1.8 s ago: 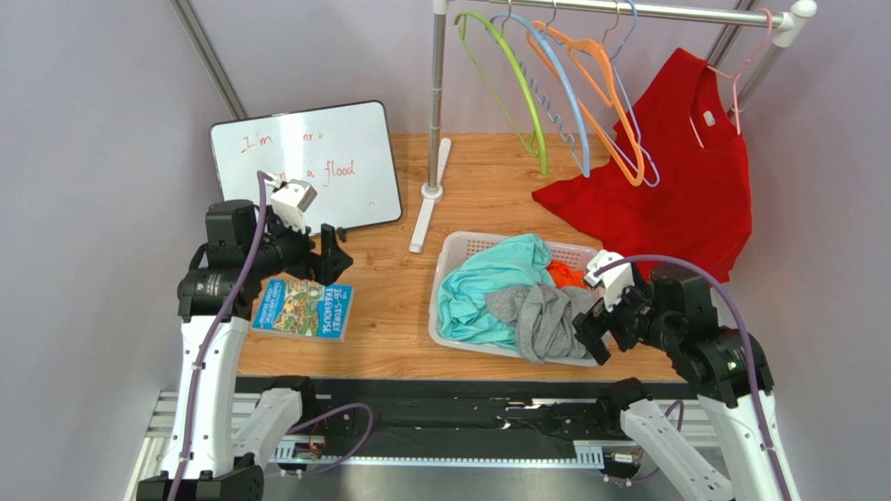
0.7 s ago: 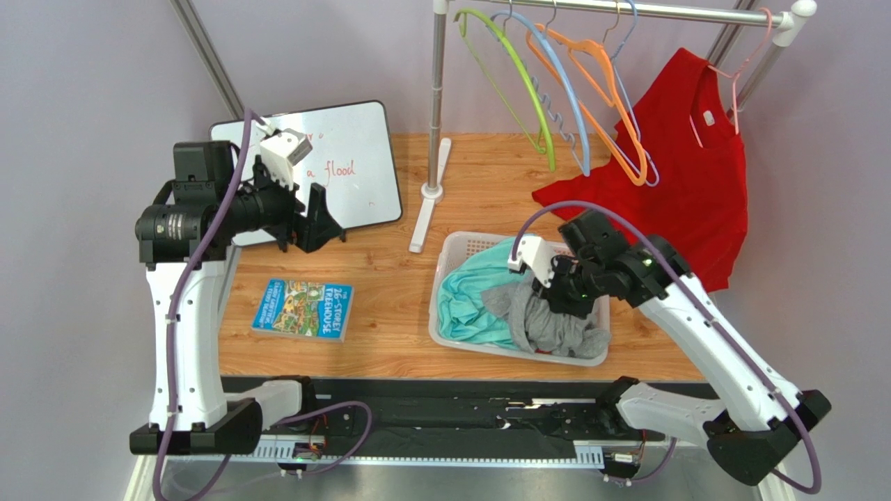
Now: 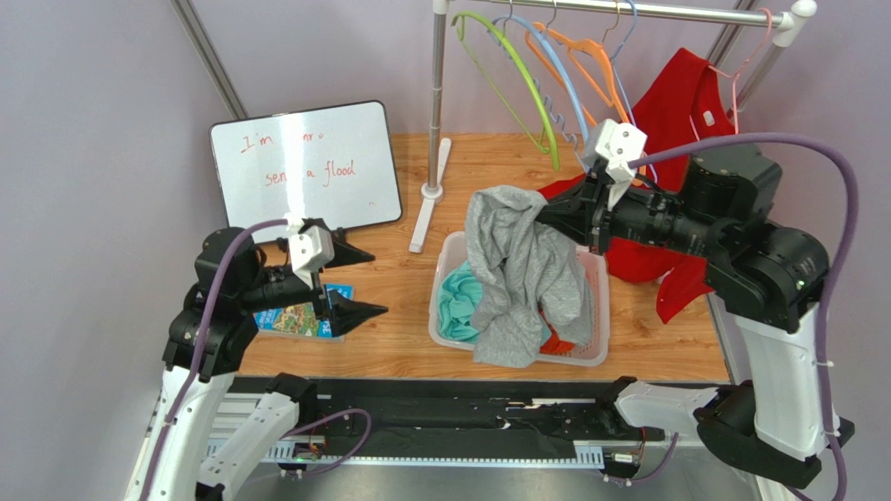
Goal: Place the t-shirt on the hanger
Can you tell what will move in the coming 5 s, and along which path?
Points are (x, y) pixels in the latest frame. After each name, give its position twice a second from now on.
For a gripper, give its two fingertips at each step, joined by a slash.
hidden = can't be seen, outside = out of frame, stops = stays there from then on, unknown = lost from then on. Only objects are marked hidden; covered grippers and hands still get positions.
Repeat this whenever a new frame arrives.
grey t-shirt: (523, 273) (483, 264) (480, 268) (456, 288) (431, 293) (428, 289) (434, 295) (435, 292) (438, 292) (423, 291) (421, 289)
robot's left gripper: (376, 257)/(389, 303) (440, 265)/(445, 313) (450, 266)/(450, 266) (419, 215)/(419, 215) (415, 179)/(415, 179) (367, 238)/(395, 265) (440, 311)/(442, 356) (454, 322)/(452, 347) (416, 272)/(416, 272) (407, 223)/(407, 223) (408, 215)/(408, 215)
robot's right gripper: (534, 208)/(535, 207) (505, 220)/(505, 220) (512, 222)/(512, 222) (500, 241)/(522, 211) (500, 332)/(505, 284) (511, 328)/(519, 288) (502, 326)/(514, 294) (506, 320)/(511, 306) (516, 311)/(517, 306) (495, 309)/(507, 277) (496, 311)/(504, 284)

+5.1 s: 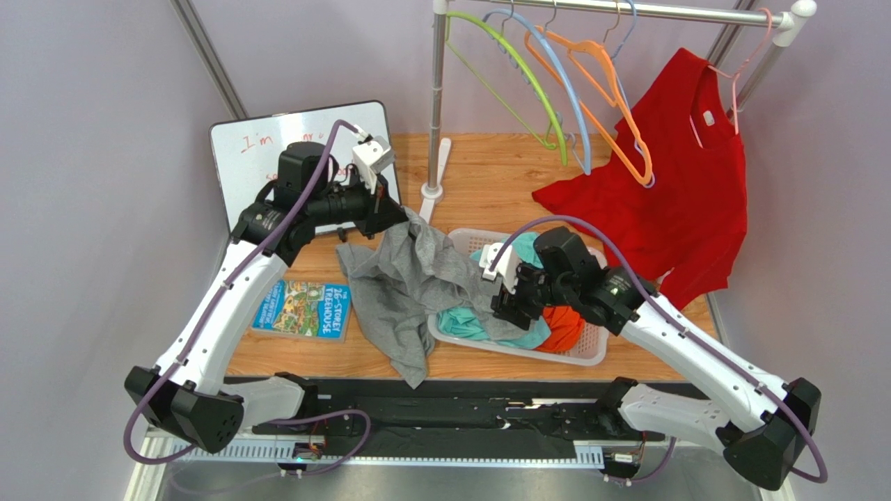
grey t-shirt: (420, 289) (420, 287) (426, 233) (473, 180) (495, 248) (499, 300) stops
robot's left gripper: (408, 215)/(408, 215) (401, 214)/(401, 214) (353, 145)/(353, 145) (294, 26)/(294, 26) (405, 208)/(405, 208) (405, 277)/(405, 277) (401, 271)/(401, 271) (378, 241)/(397, 267) (385, 223)/(398, 257) stops
robot's right gripper: (495, 316)/(502, 289) (498, 302)/(499, 298) (516, 192)/(516, 191) (654, 55)/(654, 54) (613, 214)/(614, 213) (559, 303)/(560, 303) (544, 288)/(548, 277) (563, 260)/(589, 217) (631, 96)/(671, 85) (636, 92)/(660, 86) (633, 92)/(650, 88)

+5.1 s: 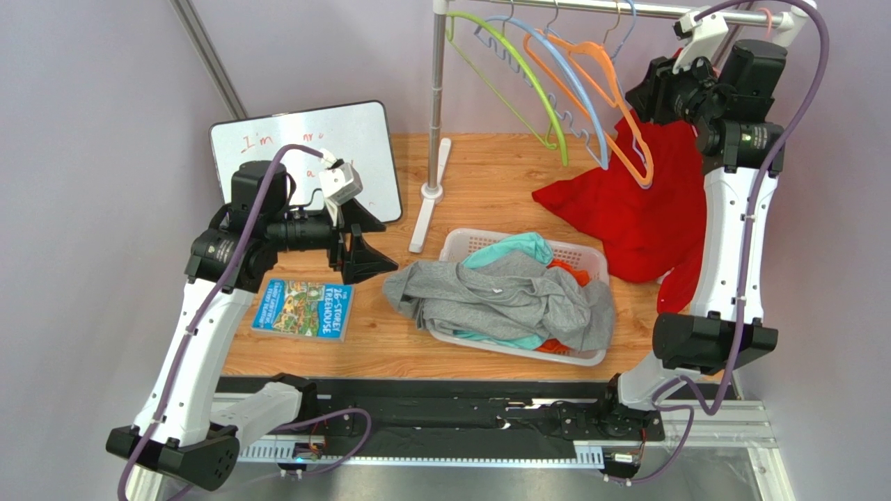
thin blue wire hanger: (615, 100) (615, 100) (611, 100) (597, 92) (572, 83) (619, 84) (647, 119) (655, 238) (611, 272) (578, 281) (567, 282)
thick blue plastic hanger: (554, 85) (549, 84) (548, 85) (543, 87) (537, 86) (551, 82) (538, 89) (534, 89) (542, 88) (533, 89) (530, 89)
orange hanger: (599, 100) (593, 100) (586, 102) (575, 100) (541, 94) (554, 90) (547, 96) (540, 95) (553, 95) (542, 94) (537, 93)
robot's left gripper: (386, 229)/(398, 263) (386, 230)/(399, 264) (387, 232)/(399, 266) (386, 232)/(399, 266) (386, 232)/(399, 265) (387, 231)/(400, 263) (387, 230)/(400, 263) (388, 245)/(401, 276) (397, 256)/(404, 281) stops
robot's right gripper: (631, 94)/(647, 89) (616, 101)/(636, 94) (602, 100)/(628, 90) (600, 88)/(603, 86) (566, 81)/(566, 81) (619, 67)/(620, 67) (652, 111)/(653, 111) (672, 243)/(673, 243) (625, 271)/(625, 270) (580, 274)/(580, 274) (579, 285)/(579, 285)

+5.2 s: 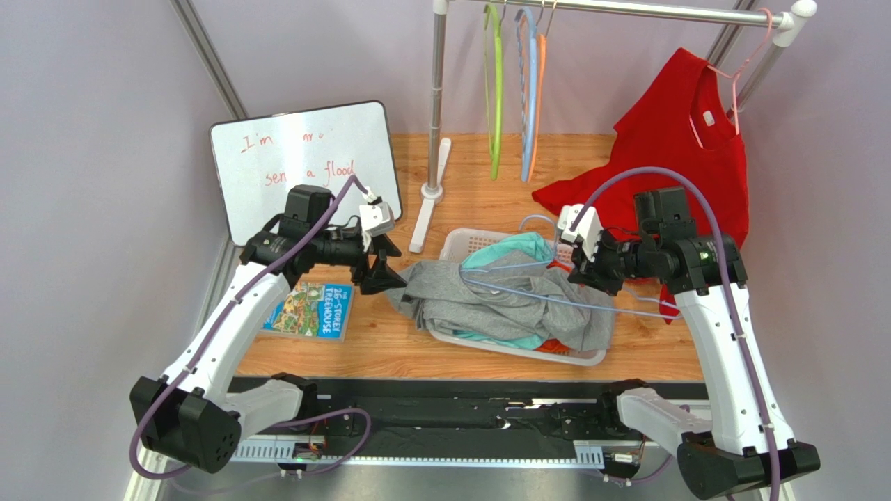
thin blue wire hanger: (564, 281) (547, 291) (530, 293) (507, 283) (491, 282) (476, 280) (470, 277) (468, 279) (467, 282) stops
green hanger: (496, 86) (497, 86) (492, 86) (490, 86) (492, 85) (485, 85) (485, 85) (481, 84) (482, 84) (481, 81) (478, 78)
thick blue plastic hanger: (529, 89) (535, 89) (525, 89) (527, 89) (525, 89) (521, 88) (517, 86) stops
robot's left gripper: (402, 256)/(407, 284) (407, 255)/(411, 284) (424, 263)/(423, 293) (425, 260)/(424, 293) (430, 261)/(428, 287) (436, 263)/(435, 288) (443, 256)/(445, 272) (446, 267)/(447, 282) (440, 259)/(443, 276) (442, 275)/(442, 275) (441, 280)/(441, 280)
robot's right gripper: (571, 278)/(571, 277) (550, 291)/(550, 291) (535, 300)/(535, 300) (512, 282)/(512, 282) (500, 280)/(500, 279) (474, 278)/(474, 278) (472, 274)/(472, 274) (472, 276)/(473, 276) (469, 277)/(469, 277) (471, 289)/(478, 260) (507, 275)/(521, 258)

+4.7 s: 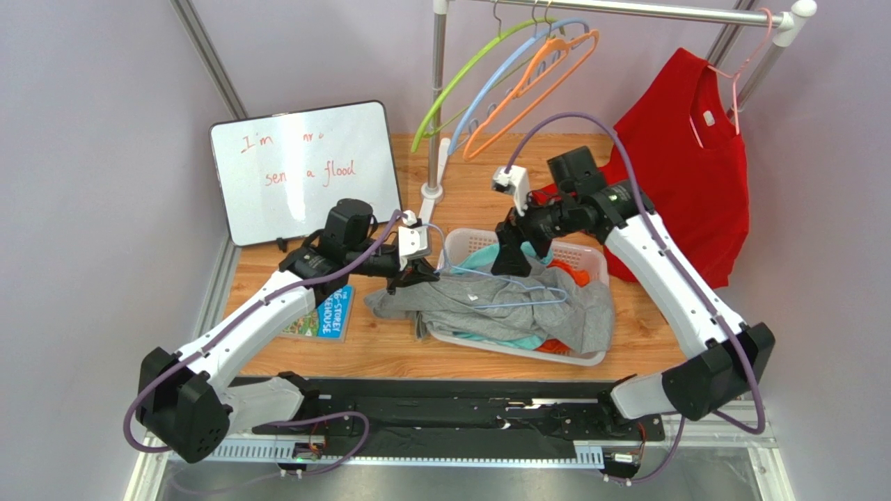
thin blue wire hanger: (465, 284) (464, 287) (460, 285) (450, 277) (449, 272) (441, 265) (441, 285) (447, 302) (451, 309) (447, 300) (443, 285)
robot's left gripper: (439, 277)/(439, 277) (441, 279)/(441, 279) (437, 278)/(437, 278) (415, 270)/(415, 270) (415, 265)/(415, 265) (404, 257)/(404, 257) (408, 268)/(408, 268) (417, 293)/(417, 293) (420, 294)/(420, 294) (413, 290)/(413, 290) (399, 271)/(399, 271)
robot's right gripper: (492, 274)/(506, 246) (505, 277)/(519, 263) (513, 280)/(519, 274) (546, 274)/(547, 274) (549, 262)/(549, 262) (565, 268)/(565, 268) (530, 266)/(542, 254) (483, 279)/(504, 252) (459, 291)/(481, 257) (499, 282)/(514, 263) (532, 265)/(532, 265)

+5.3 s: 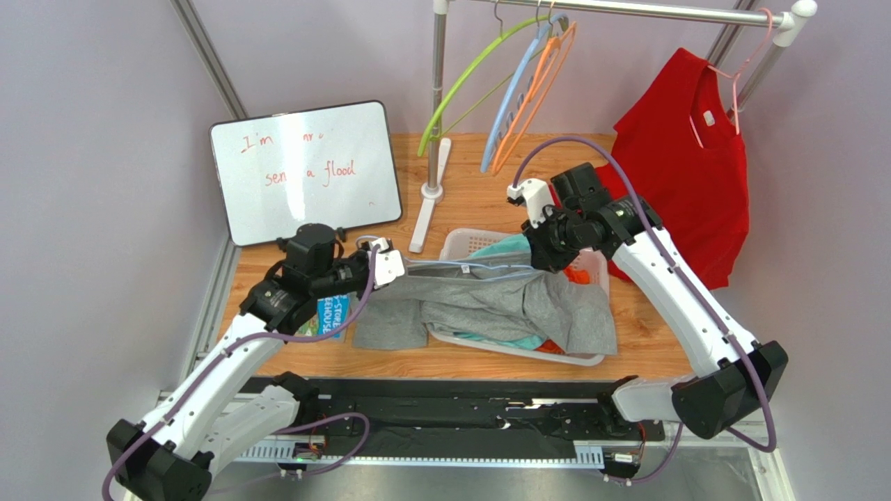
grey t-shirt: (484, 303) (482, 302) (485, 295) (487, 294) (488, 294) (490, 302) (504, 301) (534, 298) (569, 291) (579, 289) (585, 291)
thin blue wire hanger: (441, 274) (447, 270) (458, 259) (458, 261) (463, 264) (472, 271) (509, 272) (565, 269) (619, 262) (640, 269) (657, 284)
green hanger: (479, 79) (479, 80) (482, 81) (483, 82) (485, 84) (487, 85) (488, 85) (490, 85) (491, 85) (496, 86) (503, 86)
thick blue plastic hanger: (519, 88) (520, 88) (521, 88) (521, 88) (524, 88) (525, 88) (525, 88) (525, 88) (532, 88) stops
orange hanger: (536, 92) (535, 92) (536, 92) (535, 92) (536, 92) (536, 92) (537, 92) (543, 92) (554, 94) (568, 99) (579, 103)
robot's left gripper: (400, 267)/(400, 267) (410, 260)/(410, 260) (435, 244)/(435, 244) (434, 235)/(434, 235) (445, 233)/(445, 233) (452, 245)/(452, 250) (420, 246)/(421, 273) (413, 226)/(419, 265) (415, 223)/(422, 264) (415, 235)/(420, 276) (418, 239)/(422, 281)
robot's right gripper: (539, 265)/(539, 265) (545, 263)/(545, 263) (527, 249)/(533, 240) (518, 244)/(532, 207) (500, 264)/(505, 239) (498, 267)/(498, 267) (532, 284)/(532, 283) (601, 271)/(601, 270) (649, 244)/(650, 244) (678, 278)/(678, 278) (686, 302)/(686, 302)

